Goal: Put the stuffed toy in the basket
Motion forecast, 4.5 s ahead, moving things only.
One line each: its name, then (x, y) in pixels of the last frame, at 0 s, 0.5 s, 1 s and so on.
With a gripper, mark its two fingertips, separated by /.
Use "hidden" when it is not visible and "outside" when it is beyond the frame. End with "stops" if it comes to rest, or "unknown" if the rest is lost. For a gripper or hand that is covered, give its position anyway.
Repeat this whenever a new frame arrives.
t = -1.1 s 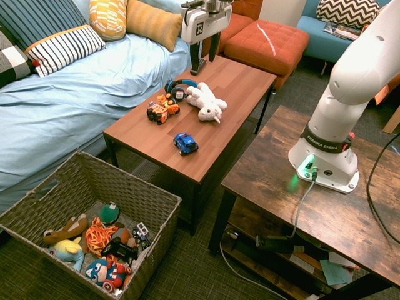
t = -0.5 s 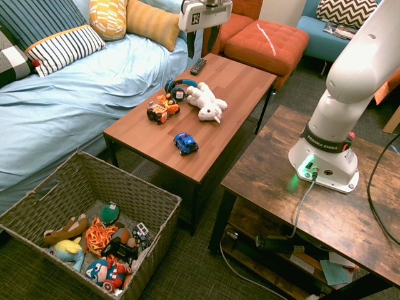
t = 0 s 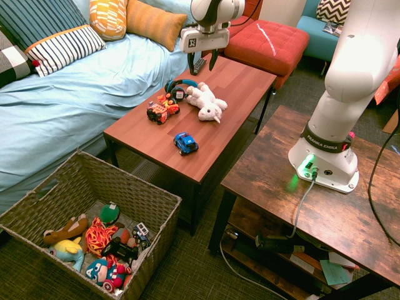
white stuffed unicorn: (207, 103) (207, 103) (207, 103) (207, 102) (207, 102) (188, 86) (162, 65) (116, 82) (85, 133) (89, 146)
gripper: (209, 75)/(193, 78) (214, 94)/(198, 98) (215, 104)/(199, 108) (214, 105)/(199, 109) (211, 106)/(202, 108) (204, 92)/(201, 93) (170, 58)/(167, 59) (110, 84)/(107, 86) (89, 142)/(86, 145) (93, 142)/(88, 147)

